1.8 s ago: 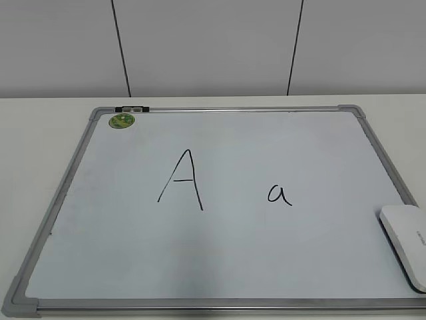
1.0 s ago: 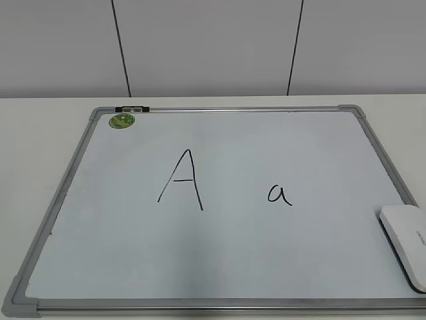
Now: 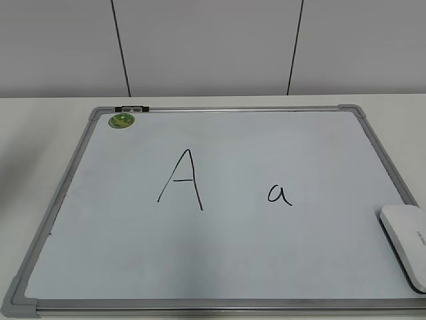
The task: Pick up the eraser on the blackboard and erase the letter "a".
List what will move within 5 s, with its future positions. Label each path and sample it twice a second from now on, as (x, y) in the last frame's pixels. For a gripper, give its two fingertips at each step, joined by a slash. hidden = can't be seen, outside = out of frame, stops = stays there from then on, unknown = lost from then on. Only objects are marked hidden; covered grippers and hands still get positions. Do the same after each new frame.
robot's left gripper: outside (40, 138)/(56, 137) (69, 132)/(83, 132) (73, 149)/(87, 149) (76, 162)/(90, 163) (75, 161)/(89, 161) (75, 162)/(89, 162) (77, 168)/(89, 169) (82, 168)/(84, 168) stops

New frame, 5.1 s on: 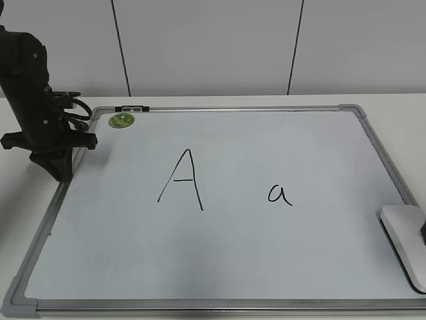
white board eraser: (417, 247) (417, 247) (417, 247) (418, 247) (419, 247) (417, 244) (379, 219) (333, 191) (310, 190) (276, 198) (298, 186)
robot's right gripper: outside (406, 243)/outside (395, 248)/outside (388, 256)/outside (392, 257)/outside (391, 256)/outside (363, 224)/(401, 222) (311, 197)/(343, 193) (290, 200)/(320, 196) (249, 210)/(278, 201) (276, 196)/(305, 191)

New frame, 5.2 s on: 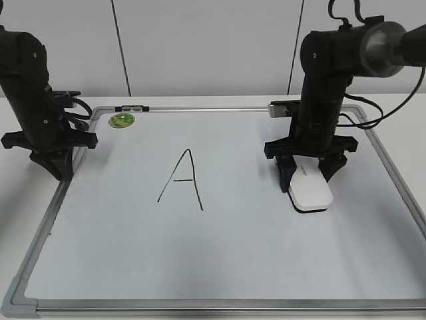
white board eraser: (306, 182) (314, 142) (368, 158) (383, 164) (386, 166) (391, 169) (389, 175) (385, 181) stops
robot's left gripper: (83, 167)/(87, 167) (83, 167)/(86, 167) (83, 167)/(87, 167) (84, 167)/(87, 168) (84, 167)/(87, 168) (84, 167)/(87, 168) (84, 167)/(87, 168) (84, 167)/(87, 168) (79, 167)/(86, 167) (46, 143)/(87, 148) (19, 116)/(65, 122)
robot's right gripper: (288, 191)/(317, 188) (289, 161)/(319, 160) (344, 158)/(378, 155) (381, 171)/(416, 171) (368, 178)/(400, 178) (376, 179)/(408, 176) (369, 185)/(399, 184) (366, 189)/(399, 188) (361, 175)/(400, 175) (362, 167)/(401, 167) (376, 115)/(418, 116)

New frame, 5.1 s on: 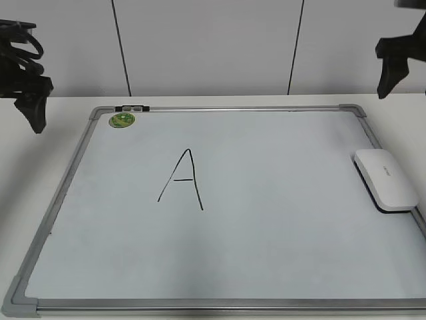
robot's left gripper: (15, 111)/(60, 117) outside/(30, 95) outside outside outside outside outside outside outside outside outside
robot's right gripper: (381, 98)/(422, 101) (376, 40)/(413, 54) outside outside outside outside outside outside outside outside outside

